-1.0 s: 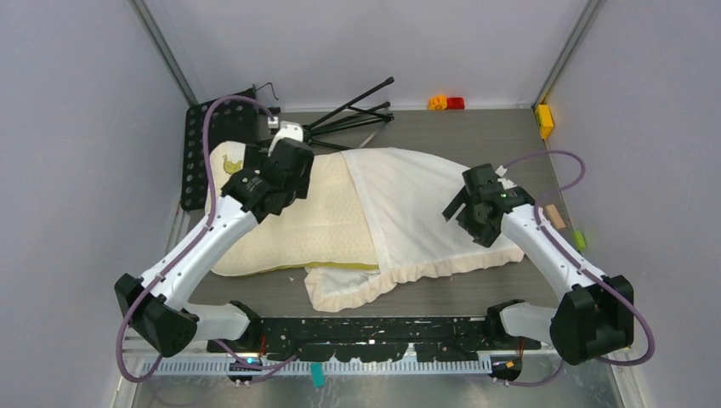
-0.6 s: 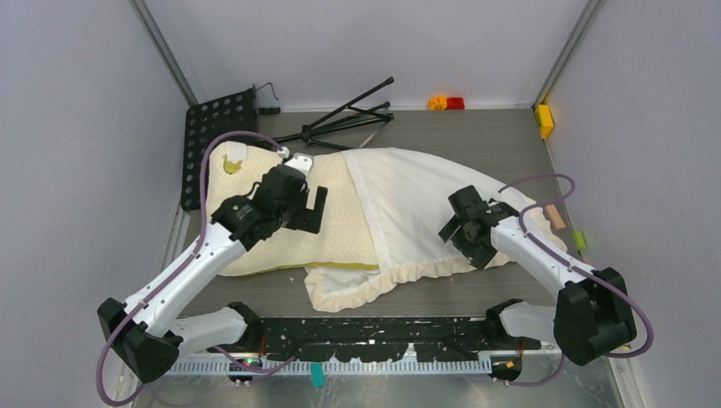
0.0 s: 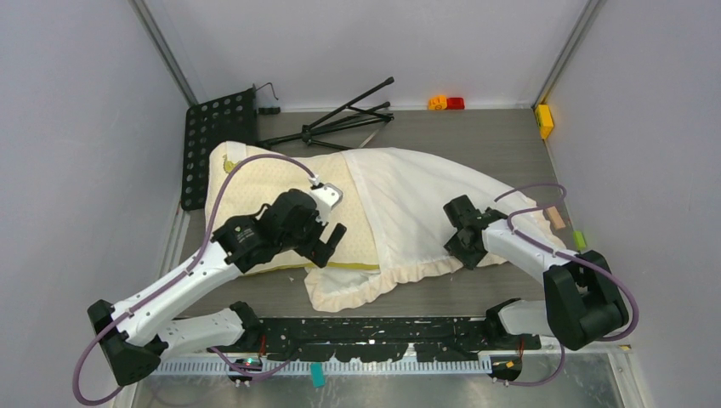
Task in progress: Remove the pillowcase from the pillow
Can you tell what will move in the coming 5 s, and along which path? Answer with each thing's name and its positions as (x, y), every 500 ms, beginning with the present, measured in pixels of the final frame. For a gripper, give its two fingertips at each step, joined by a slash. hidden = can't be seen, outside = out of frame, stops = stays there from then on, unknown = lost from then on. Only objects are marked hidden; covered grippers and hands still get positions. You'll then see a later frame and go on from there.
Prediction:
cream pillow with yellow edge: (314, 210) (316, 212) (321, 216) (324, 220) (324, 219) (318, 213) (300, 193) (299, 156) (307, 133) (337, 166) (348, 183)
white ruffled pillowcase: (424, 223) (417, 213) (426, 210) (431, 210) (432, 210) (439, 213) (450, 220) (480, 183) (499, 152) (476, 161) (482, 161)
robot's left gripper: (305, 228)/(334, 250) (318, 230)/(341, 258) (329, 239)/(349, 272) (342, 247)/(359, 279) (348, 242)/(361, 263) (332, 224)/(333, 225) (283, 197)/(285, 197) (291, 145)/(292, 146) (304, 110)/(306, 111) (333, 130)/(369, 141) (281, 163)/(318, 164)
robot's right gripper: (453, 254)/(465, 264) (467, 205)/(468, 206) (494, 199)/(494, 199) (501, 197)/(501, 197) (499, 197)/(500, 197) (515, 198)/(516, 199) (544, 200)/(544, 201) (544, 120)/(544, 121) (533, 34)/(534, 37) (478, 90)/(498, 111) (486, 153)/(510, 168)

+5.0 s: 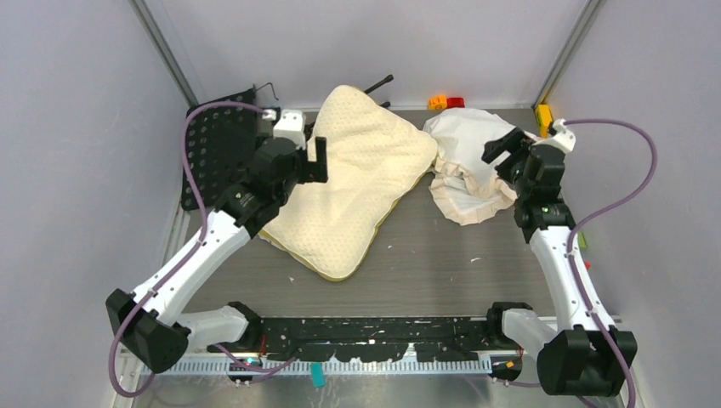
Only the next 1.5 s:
robot's left gripper: (287, 155)/(324, 158) (244, 198)/(279, 194) (235, 202)/(268, 197) (241, 194)/(272, 190)
robot's right gripper: (488, 144)/(512, 159) (477, 182)/(504, 193) (478, 181)/(506, 190) (476, 200)/(504, 209)

